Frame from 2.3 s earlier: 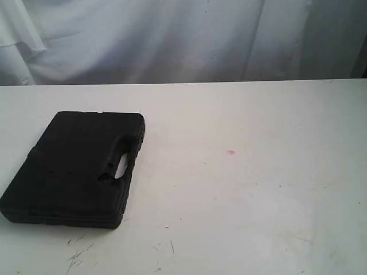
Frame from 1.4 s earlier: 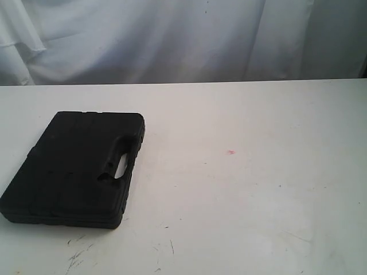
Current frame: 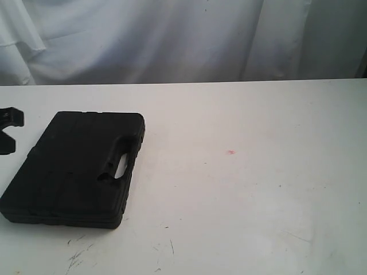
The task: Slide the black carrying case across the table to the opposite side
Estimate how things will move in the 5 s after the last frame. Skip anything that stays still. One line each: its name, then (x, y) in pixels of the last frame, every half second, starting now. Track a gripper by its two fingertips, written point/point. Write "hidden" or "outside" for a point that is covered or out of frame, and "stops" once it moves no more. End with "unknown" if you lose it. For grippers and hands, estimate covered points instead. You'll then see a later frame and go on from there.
black carrying case: (77, 168) (77, 168) (77, 168) (77, 168) (82, 169) (109, 169) (135, 170) (157, 171) (166, 170) (169, 169) (169, 169)
robot's left gripper: (19, 149)/(19, 149) (91, 139)/(91, 139) (123, 146)/(125, 146) (130, 148)/(145, 149) (137, 155)/(151, 155) (139, 164)/(146, 164) (197, 163)/(204, 161) (219, 162)/(225, 160) (229, 159)/(236, 157) (228, 158)/(246, 150) (228, 158)/(247, 150)

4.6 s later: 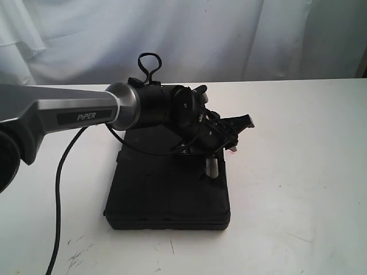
robot's left gripper: (228, 158)/(247, 150) (228, 158)/(248, 150) (229, 139)/(250, 133) (226, 110)/(228, 110) (191, 86)/(191, 86) (153, 89)/(153, 89) (103, 118)/(103, 118) (66, 109)/(66, 109) outside outside outside

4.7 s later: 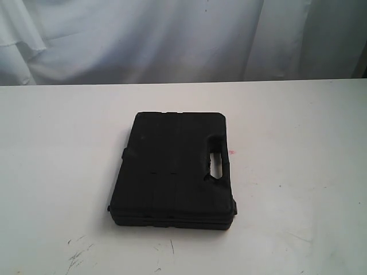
robot's right gripper: outside outside outside outside outside outside outside outside outside (345, 184)/(345, 184) (321, 139)/(321, 139)

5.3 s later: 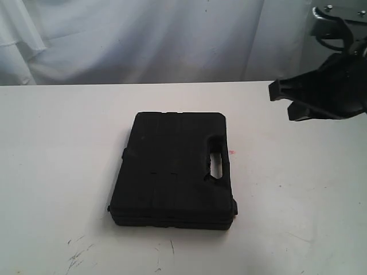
black carrying case: (174, 170) (174, 170) (174, 170) (174, 170) (174, 170) (178, 170) (230, 167) (265, 165) (283, 163) stops
robot's right gripper: (296, 128)/(296, 128) (258, 142)/(258, 142) (238, 163)/(239, 163) (223, 171)/(247, 170) (224, 183)/(243, 182) (228, 183)/(237, 183) (281, 181)/(290, 180) (317, 177)/(326, 176) (334, 177)/(343, 176) (335, 176)/(344, 175) (331, 175)/(358, 171)

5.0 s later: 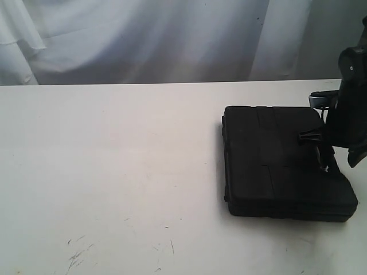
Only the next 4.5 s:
robot's right gripper: (331, 175)/(358, 171) (328, 162)/(355, 158) (331, 107)/(331, 107) (344, 64)/(344, 64) outside outside outside outside outside outside

